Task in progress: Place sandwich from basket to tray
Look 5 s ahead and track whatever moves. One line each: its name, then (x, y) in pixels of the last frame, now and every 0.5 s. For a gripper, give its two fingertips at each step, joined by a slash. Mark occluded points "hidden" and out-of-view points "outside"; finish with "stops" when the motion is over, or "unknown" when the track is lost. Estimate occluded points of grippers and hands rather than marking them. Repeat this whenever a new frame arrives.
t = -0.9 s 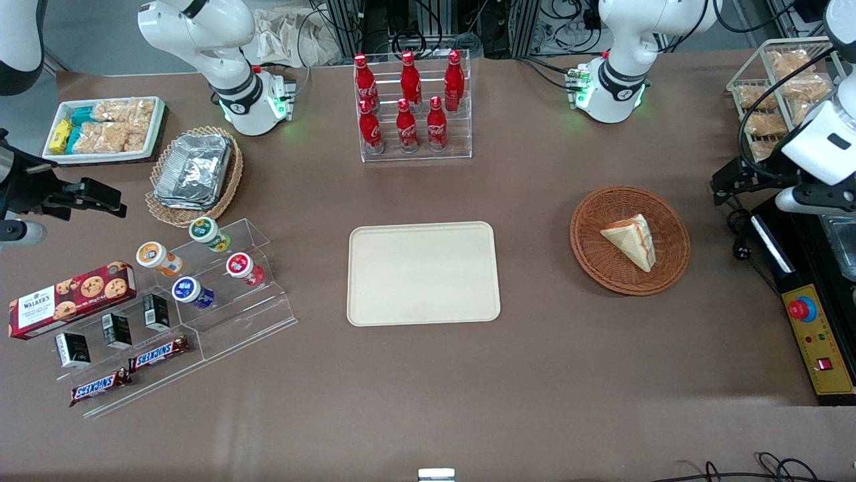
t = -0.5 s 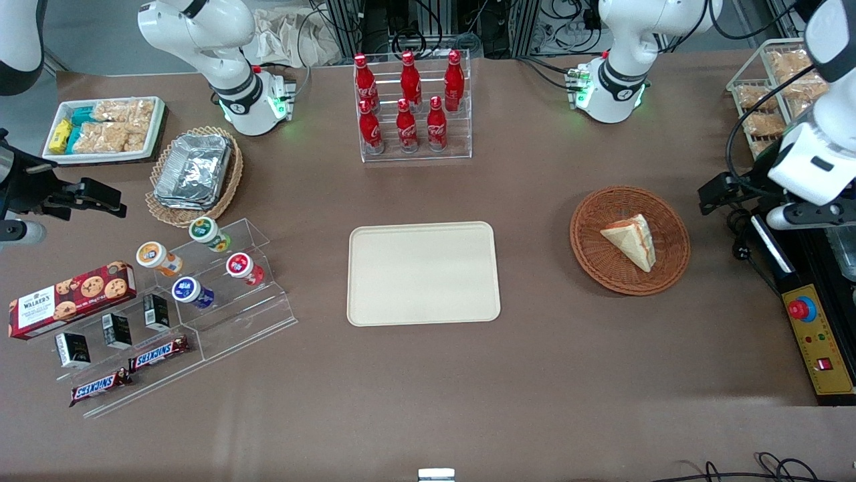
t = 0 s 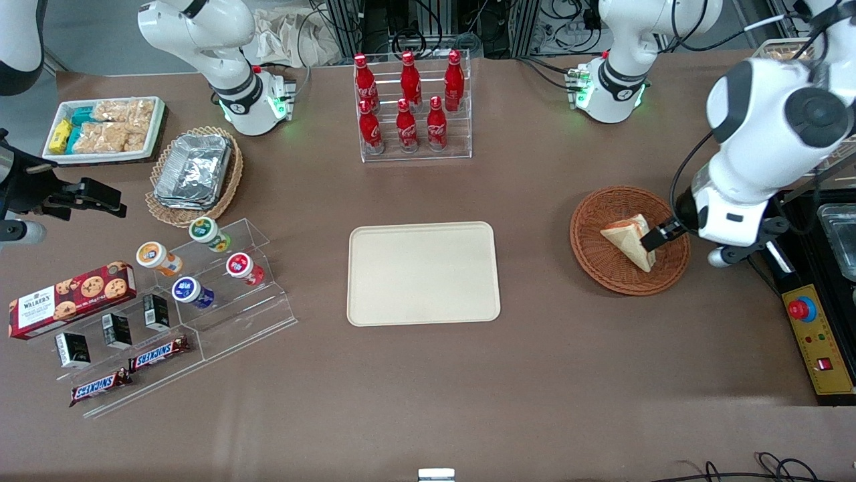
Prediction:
triangular sandwich: (631, 240) (631, 240) (631, 240) (631, 240) (631, 240) (644, 234) (684, 216) (665, 204) (552, 229) (496, 261) (481, 271)
gripper: (648, 249)/(683, 227) (628, 253)/(654, 228) (638, 253)/(661, 227) (630, 254)/(652, 227) (626, 245)/(638, 230) (634, 239)/(642, 231) (712, 206)/(721, 201) (665, 183)/(677, 184) (543, 206)/(553, 207) (492, 247)/(501, 248) (473, 261)/(482, 262)

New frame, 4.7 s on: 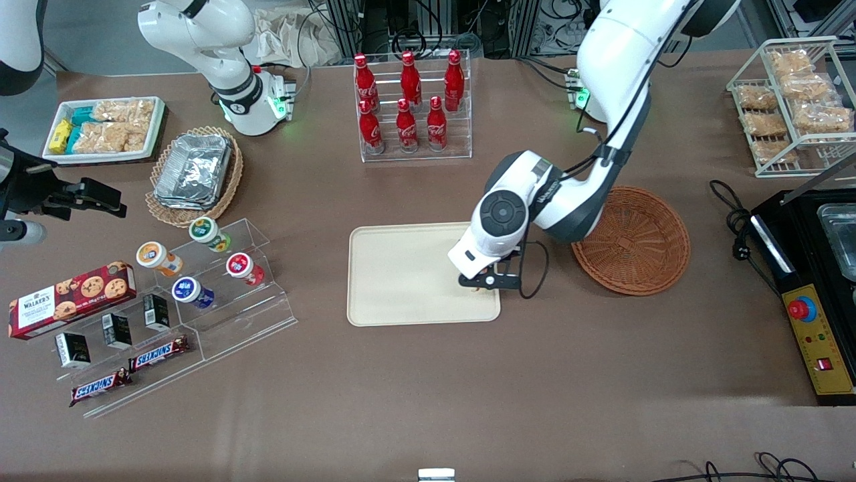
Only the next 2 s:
gripper: (482, 255)/(491, 255) (474, 263)/(482, 264) (461, 269)/(492, 270) (494, 265)/(538, 260) (590, 267)/(638, 255)

